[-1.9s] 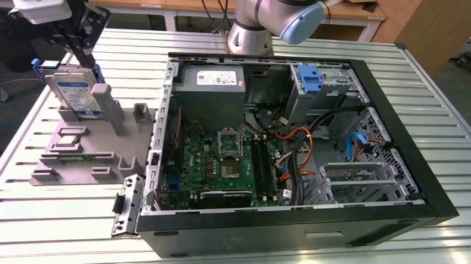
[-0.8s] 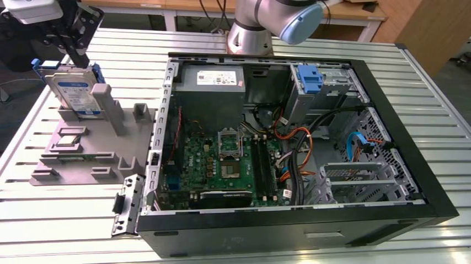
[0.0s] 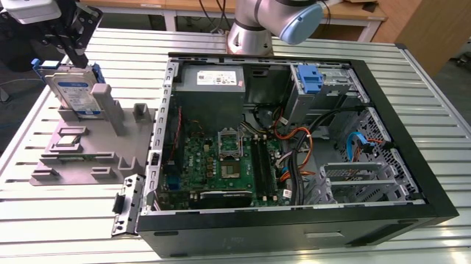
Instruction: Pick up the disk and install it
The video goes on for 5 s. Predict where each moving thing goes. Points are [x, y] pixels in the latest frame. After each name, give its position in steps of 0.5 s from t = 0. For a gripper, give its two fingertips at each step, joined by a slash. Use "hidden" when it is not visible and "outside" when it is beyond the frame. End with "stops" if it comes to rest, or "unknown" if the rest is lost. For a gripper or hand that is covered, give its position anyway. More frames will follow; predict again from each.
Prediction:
gripper: [84, 65]/[83, 65] [84, 65]/[83, 65] [83, 65]/[83, 65] [83, 65]/[83, 65] [82, 66]/[82, 66] [81, 66]/[81, 66] [76, 67]/[76, 67] [70, 68]/[70, 68] [62, 68]/[62, 68] [57, 68]/[57, 68] [55, 68]/[55, 68]

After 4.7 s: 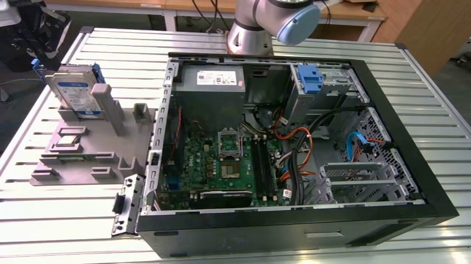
gripper: [56, 68]/[56, 68] [54, 68]/[54, 68] [54, 68]/[54, 68] [54, 68]/[54, 68] [56, 67]/[56, 67] [58, 64]/[58, 64] [59, 61]/[59, 61] [60, 61]/[60, 61] [62, 61]/[62, 61] stops

